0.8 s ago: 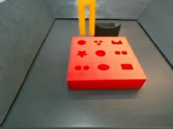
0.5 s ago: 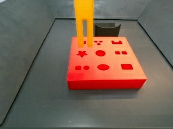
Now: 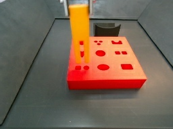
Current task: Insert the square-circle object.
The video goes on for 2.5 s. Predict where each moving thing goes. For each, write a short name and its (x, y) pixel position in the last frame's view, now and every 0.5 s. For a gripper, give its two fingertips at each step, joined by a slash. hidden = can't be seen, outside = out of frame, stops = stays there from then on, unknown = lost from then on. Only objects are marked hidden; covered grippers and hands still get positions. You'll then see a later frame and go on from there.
orange two-pronged peg: (80, 32) (80, 35) (79, 39) (78, 43) (79, 44) (79, 45)
robot gripper: (68, 16)/(91, 15) (67, 20)/(90, 19) (66, 25)/(89, 23) (66, 29)/(88, 27) (67, 31)/(88, 29) (68, 32)/(89, 30)

